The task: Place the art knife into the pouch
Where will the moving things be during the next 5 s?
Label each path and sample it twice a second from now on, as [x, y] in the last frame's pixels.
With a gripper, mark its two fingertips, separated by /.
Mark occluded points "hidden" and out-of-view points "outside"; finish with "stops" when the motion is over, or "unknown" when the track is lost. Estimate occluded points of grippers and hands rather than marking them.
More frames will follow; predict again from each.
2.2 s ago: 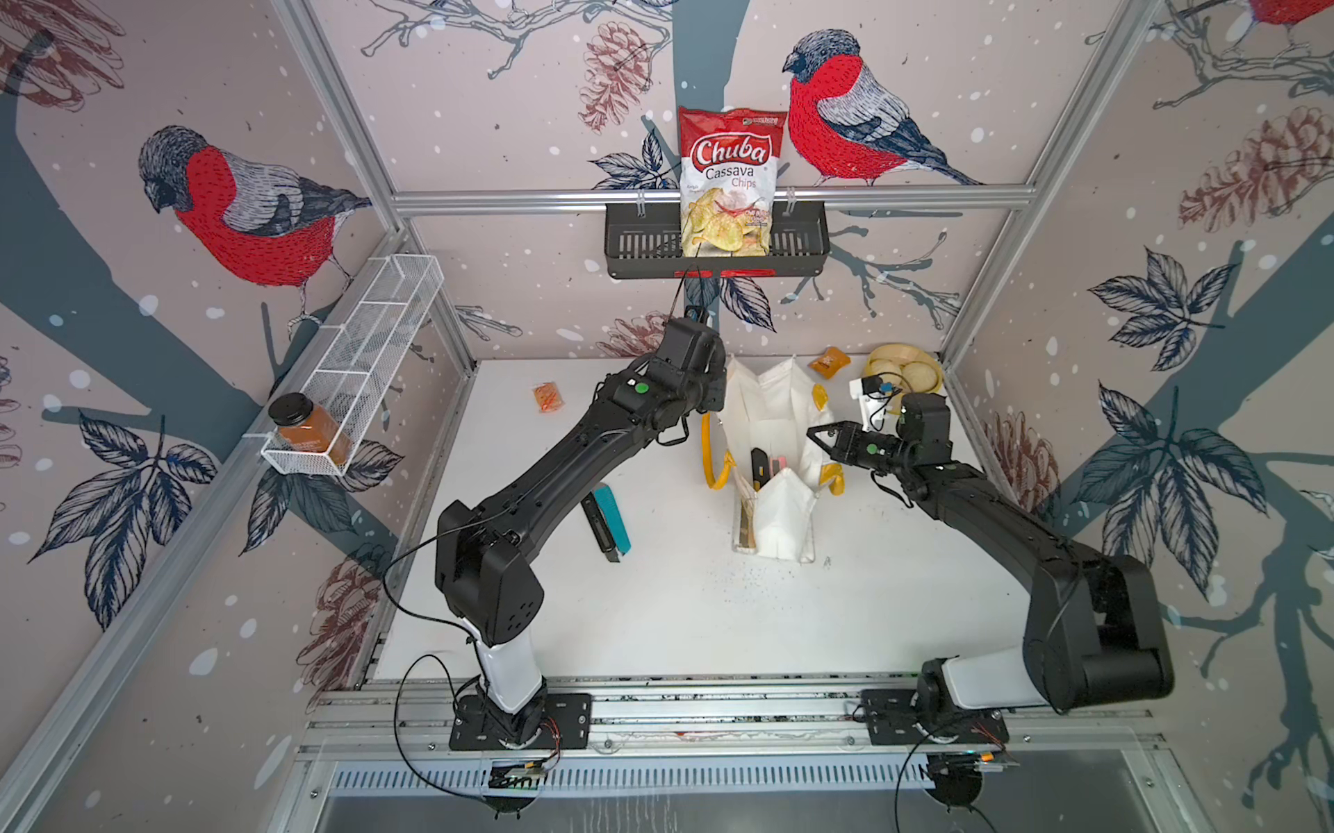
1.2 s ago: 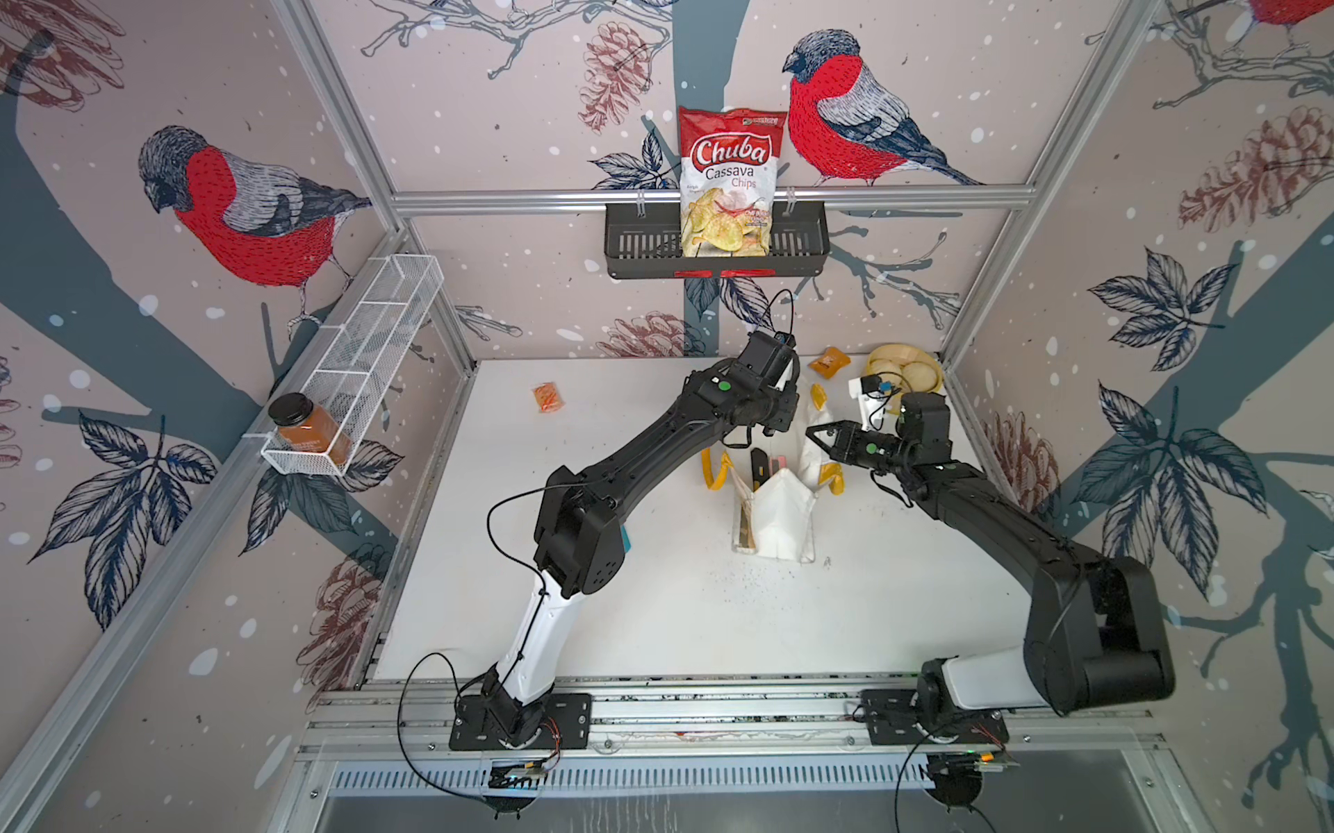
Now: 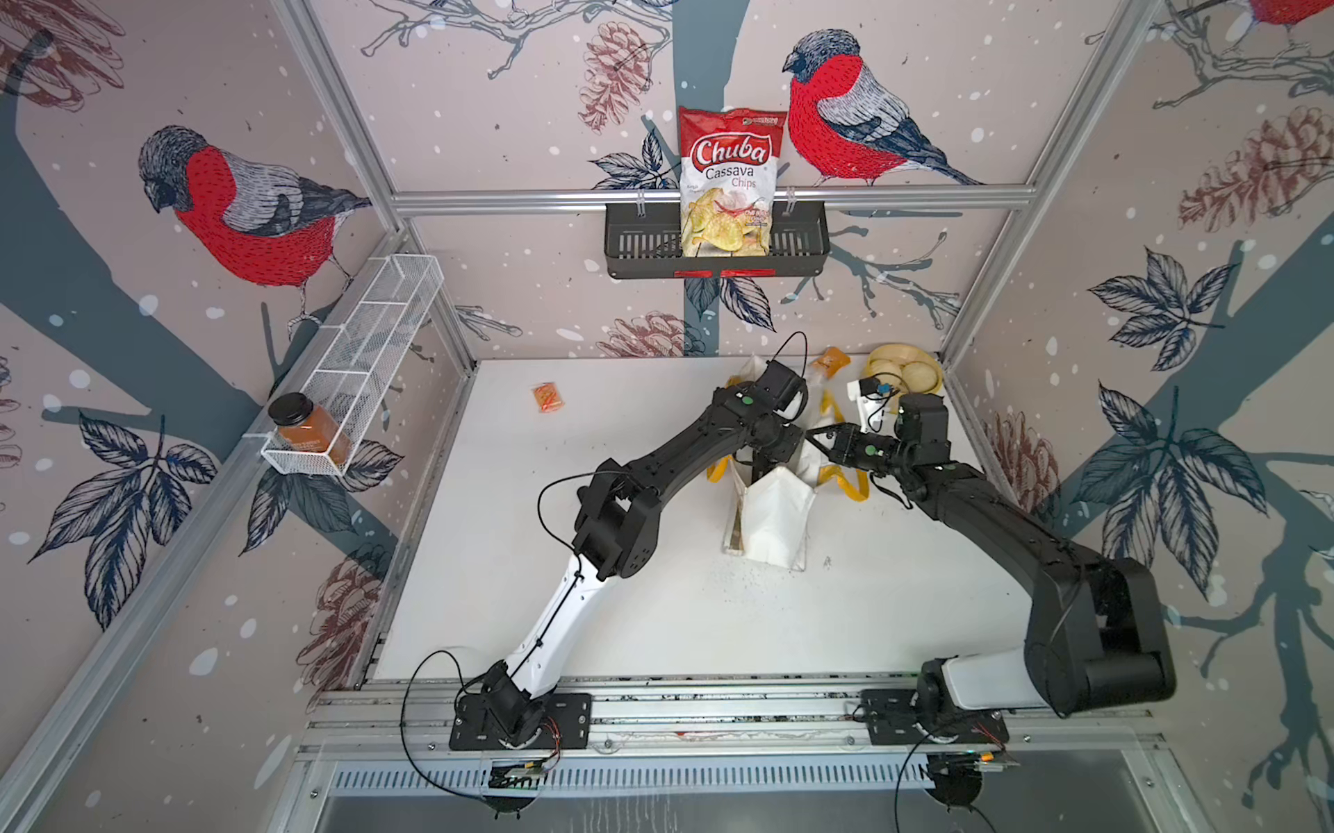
white pouch with yellow handles: [775, 462] [773, 462] [771, 462] [772, 462] [767, 460] [762, 455] [756, 453] stops
robot's left gripper: [777, 441]/[790, 448] [765, 468]/[780, 475] [756, 475]/[776, 486] [719, 484]/[740, 497] [704, 470]/[724, 484] [722, 461]/[742, 475] [729, 421]/[754, 435] [662, 427]/[694, 437] [583, 488]/[617, 485] [575, 530]/[604, 520] [577, 530]/[603, 520]
robot's right gripper: [806, 434]/[807, 435] [804, 435]/[805, 435] [811, 433]/[812, 433] [837, 426]/[838, 427] [849, 428]/[850, 429] [822, 422]/[823, 423] [806, 419]/[807, 420] [802, 420]/[803, 420] stops

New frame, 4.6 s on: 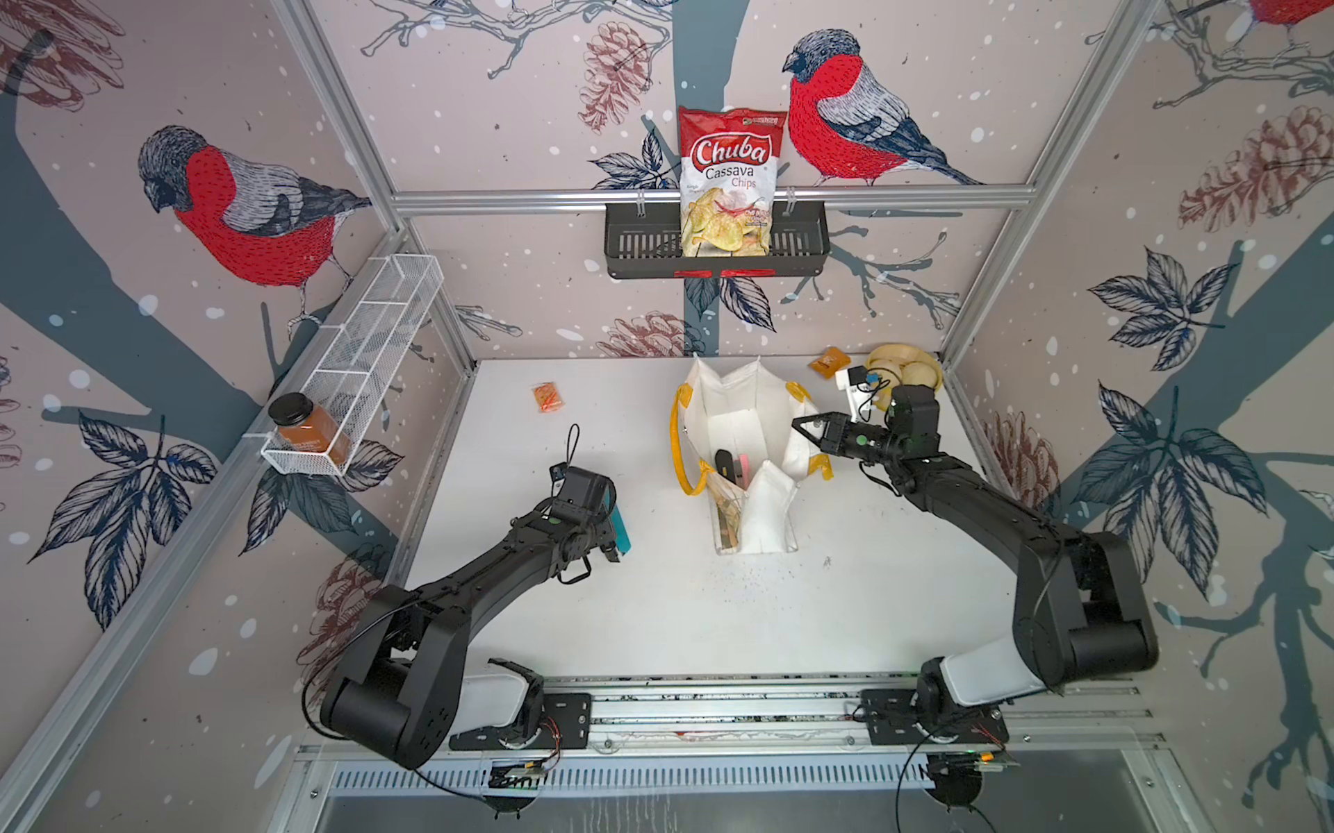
black art knife: [598, 527] [598, 527] [595, 517] [592, 507] [590, 500] hidden hidden [752, 416] [742, 444] hidden hidden
robot's left gripper: [574, 532]/[602, 521] [578, 530]/[603, 520] [580, 522]/[595, 518] [582, 515]/[595, 512] [591, 457]/[605, 453] [662, 373]/[676, 372] [737, 370]/[751, 372] [759, 389]/[772, 393] [754, 416]/[767, 420] [761, 429]/[773, 433] [763, 454]/[774, 458]

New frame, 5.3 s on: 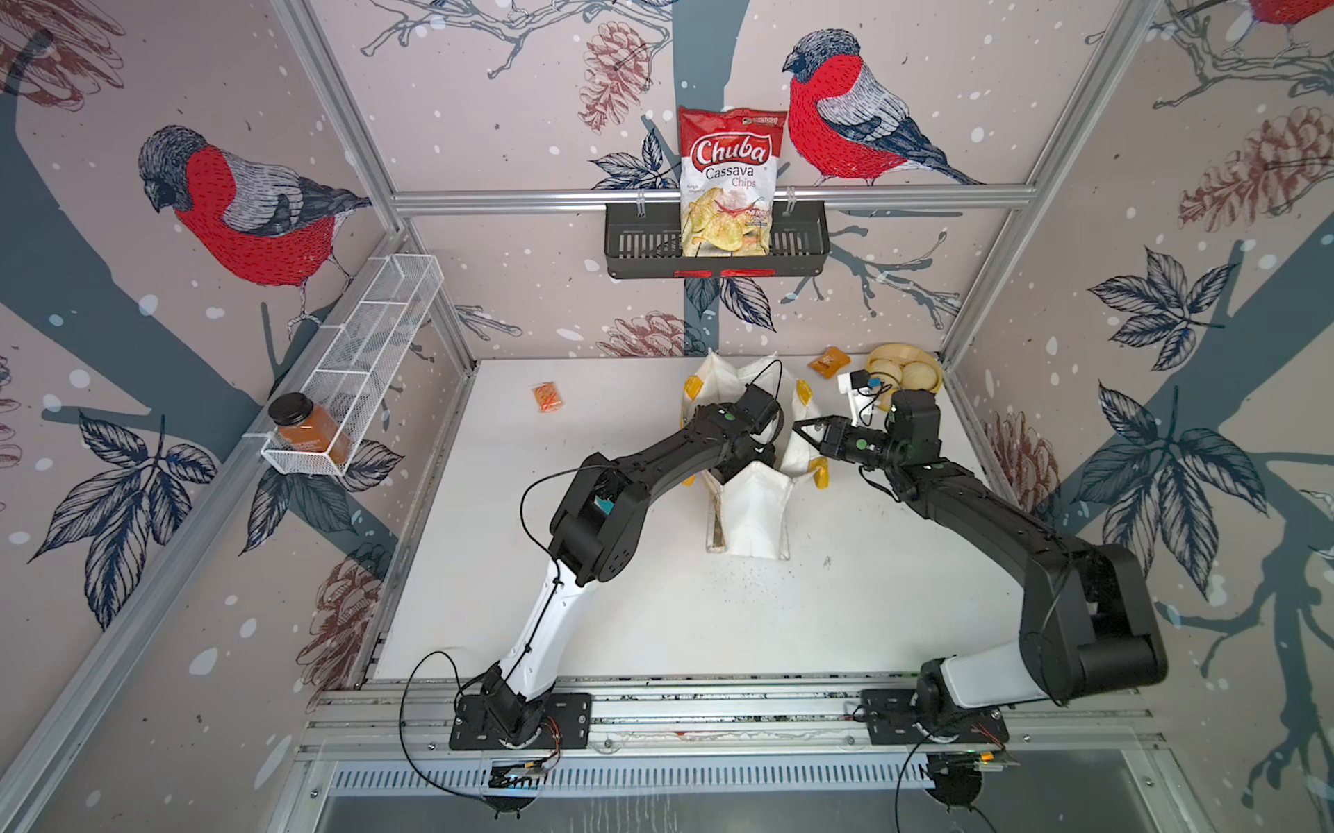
robot's left gripper: [751, 474]/[762, 479] [729, 476]/[740, 481] [707, 466]/[719, 470] [688, 462]/[708, 471] [698, 438]/[726, 450] [695, 396]/[730, 407] [595, 432]/[632, 426] [583, 487]/[614, 478] [597, 500]/[624, 492] [598, 506]/[619, 502] [608, 498]/[623, 497]

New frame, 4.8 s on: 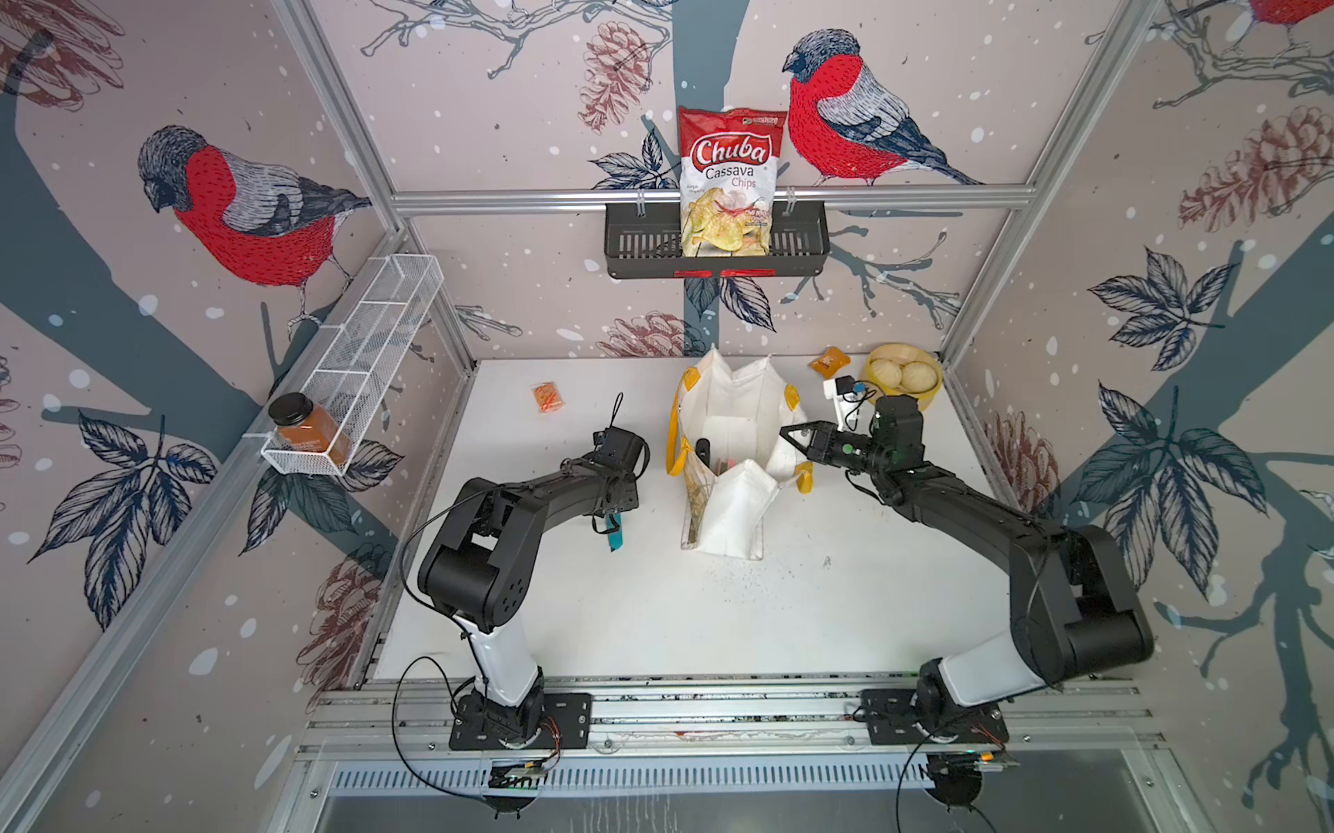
teal art knife: [613, 514] [623, 505] [634, 491] [637, 484] [639, 481] [640, 481] [637, 481] [634, 481] [630, 466] [648, 445] [677, 423]
robot's left gripper: [603, 500]/[620, 498] [617, 494]/[632, 492] [622, 447]/[636, 445] [624, 412]/[640, 410] [627, 462]/[647, 460] [628, 478]/[647, 476] [627, 477]/[641, 476] [625, 478]/[638, 477] [623, 454]/[637, 452] [617, 428]/[631, 426] [647, 379]/[662, 378]
robot's right gripper: [781, 432]/[782, 432] [781, 432]/[782, 432] [781, 432]/[782, 432] [779, 431]/[779, 431] [778, 431]/[778, 431] [778, 432]/[779, 432] [778, 432]/[779, 433] [776, 431]/[776, 432] [758, 426]/[758, 427] stops

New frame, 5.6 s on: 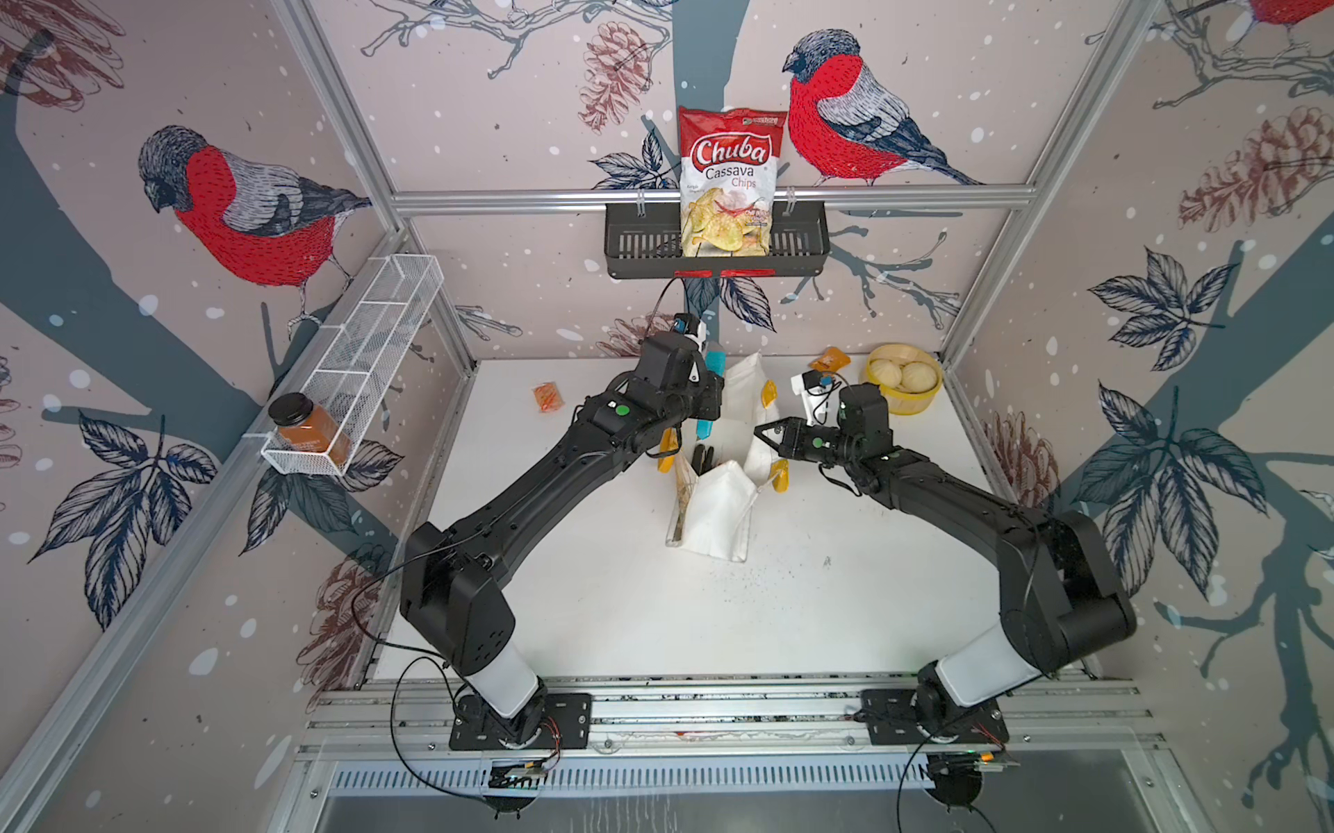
teal art knife: [711, 396] [738, 408] [734, 423] hidden hidden hidden hidden hidden hidden hidden hidden
robot's left gripper: [706, 381]/[721, 382] [732, 395]/[747, 398] [733, 415]/[747, 419] [731, 442]/[744, 447] [723, 462]/[736, 466] [709, 478]/[721, 483] [709, 454]/[734, 463] [700, 393]/[731, 401] [619, 397]/[651, 396] [629, 416]/[658, 412] [674, 426]/[702, 423]
robot's right gripper: [755, 431]/[756, 431] [756, 432]/[757, 432] [759, 431]/[760, 431] [759, 433]/[760, 433] [759, 434]/[760, 434] [759, 430]/[760, 431] [760, 429]/[760, 429] [757, 428]/[763, 429] [754, 419]/[772, 422] [737, 417]/[762, 421] [711, 414]/[741, 415]

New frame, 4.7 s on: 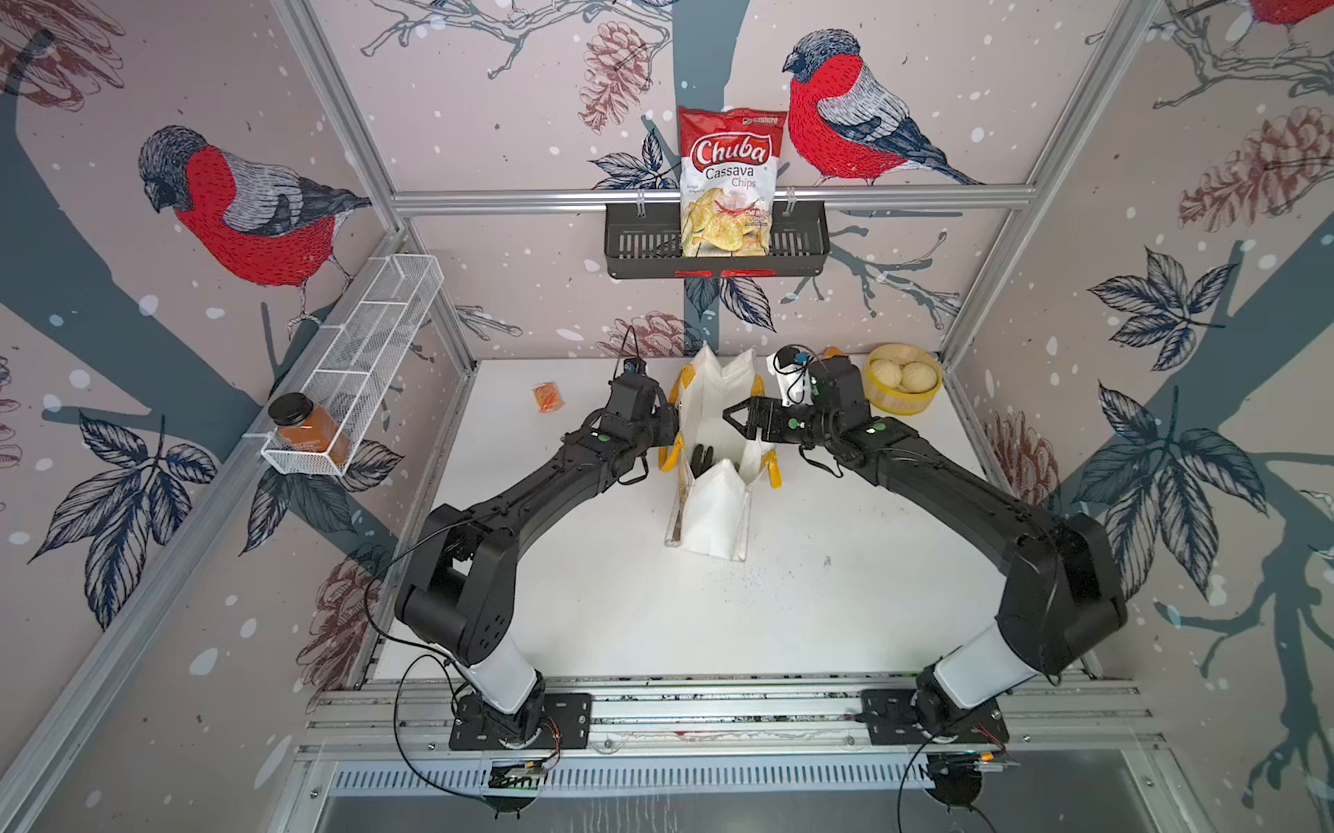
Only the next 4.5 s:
robot's left gripper: [649, 418]/[677, 415] [684, 427]/[711, 424] [689, 433]/[716, 430] [690, 430]/[716, 427] [648, 431]/[677, 427] [573, 452]/[608, 446] [521, 483]/[565, 473] [495, 493]/[547, 479] [507, 474]/[560, 468] [516, 465]/[566, 462]
robot's right gripper: [725, 414]/[753, 417] [707, 414]/[738, 415] [702, 409]/[724, 409] [727, 414]/[730, 413] [708, 401]/[742, 399] [789, 402]/[843, 406] [902, 473]/[958, 491] [903, 478]/[956, 496] [901, 462]/[954, 478] [898, 457]/[950, 474]

